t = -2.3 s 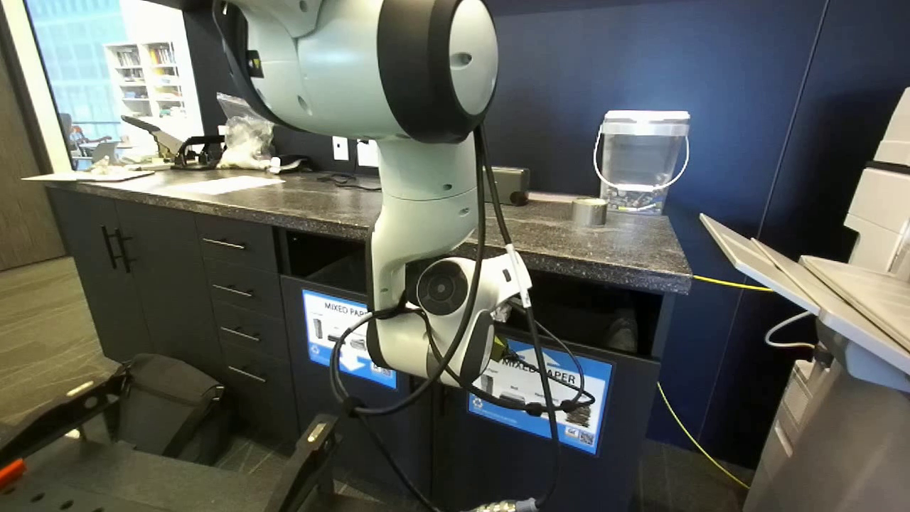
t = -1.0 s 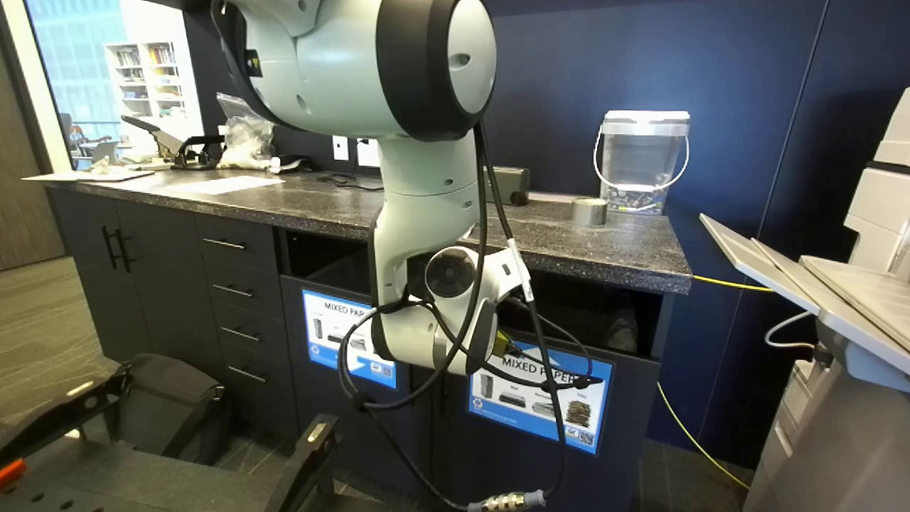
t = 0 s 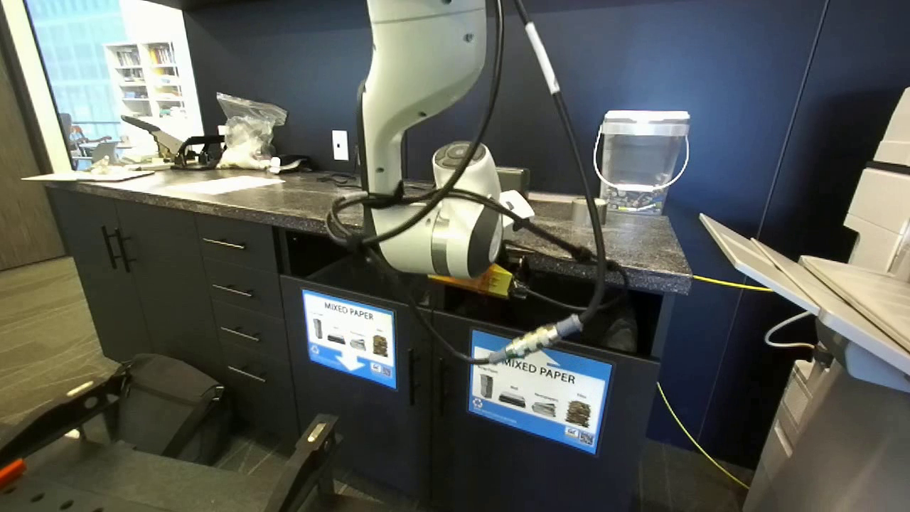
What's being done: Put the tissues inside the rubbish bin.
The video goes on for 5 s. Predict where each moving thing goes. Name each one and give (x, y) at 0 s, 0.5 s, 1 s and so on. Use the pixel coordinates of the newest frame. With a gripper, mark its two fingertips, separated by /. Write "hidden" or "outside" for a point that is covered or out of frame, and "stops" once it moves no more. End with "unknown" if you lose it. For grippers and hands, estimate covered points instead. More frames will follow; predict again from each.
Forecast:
gripper: (514, 287)/(473, 278) (459, 251)/(416, 245) (426, 181)/(378, 185) (447, 164)/(403, 170) (456, 193)/(416, 191) (464, 192)/(427, 191) (470, 204)/(434, 203) (469, 211)/(440, 210) (463, 212)/(454, 212) (465, 214)/(459, 214) (473, 221)/(467, 222)

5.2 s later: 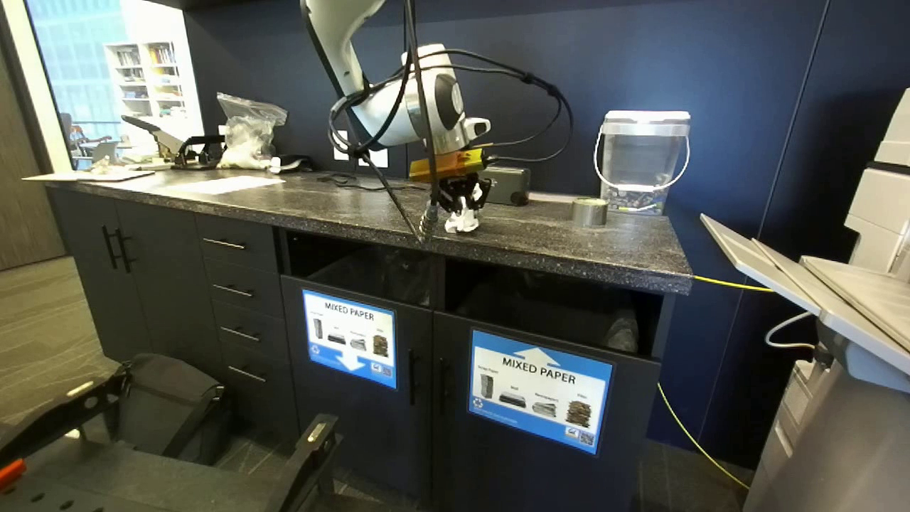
crumpled white tissues: (461, 212) (461, 227) (454, 260) (448, 294) (464, 305) (490, 296) hidden hidden hidden hidden hidden
gripper: (474, 224)/(467, 225) (475, 236)/(468, 237) (463, 270)/(455, 270) (457, 306)/(449, 305) (472, 315)/(463, 314) (486, 318)/(479, 316) (500, 317)/(493, 315) (509, 303)/(502, 300) (511, 291)/(505, 289) (514, 299)/(495, 291) (516, 310)/(481, 295)

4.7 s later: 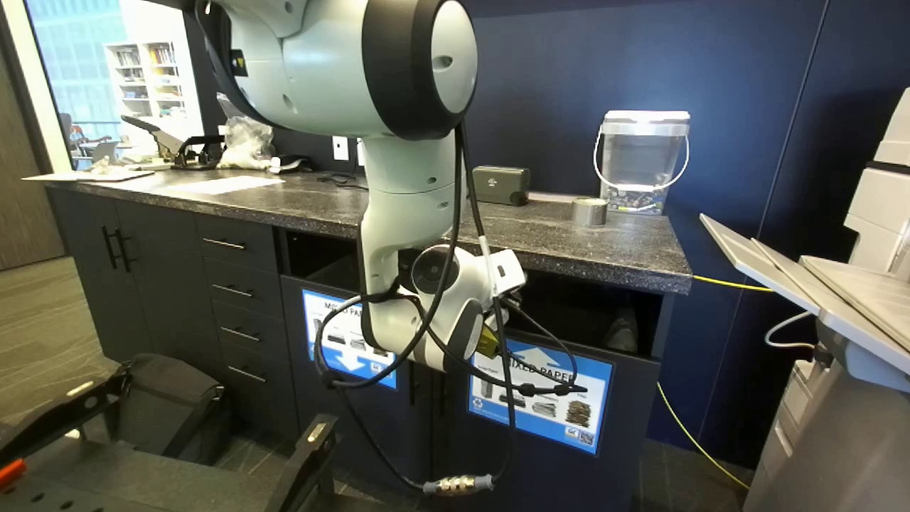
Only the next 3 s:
gripper: (515, 304)/(488, 293) (514, 311)/(479, 297) (508, 307)/(471, 297) (523, 289)/(484, 282) (507, 289)/(466, 282) (492, 247)/(442, 243) (475, 170)/(409, 168)

